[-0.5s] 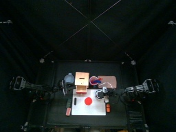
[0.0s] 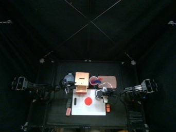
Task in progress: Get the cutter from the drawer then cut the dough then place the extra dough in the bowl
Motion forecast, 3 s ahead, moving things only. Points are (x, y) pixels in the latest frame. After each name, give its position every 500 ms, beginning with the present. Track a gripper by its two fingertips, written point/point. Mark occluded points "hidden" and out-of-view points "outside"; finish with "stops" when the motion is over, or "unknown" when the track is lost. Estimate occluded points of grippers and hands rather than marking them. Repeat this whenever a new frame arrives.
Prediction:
left gripper: (76, 87)/(76, 83) (76, 77)/(76, 73) (80, 71)/(79, 68) (83, 71)/(82, 68) stops
right gripper: (98, 94)/(98, 97) (94, 94)/(94, 97) (91, 95)/(91, 98) (87, 96)/(87, 99) (82, 97)/(82, 99) (80, 96)/(81, 98) (80, 96)/(81, 98)

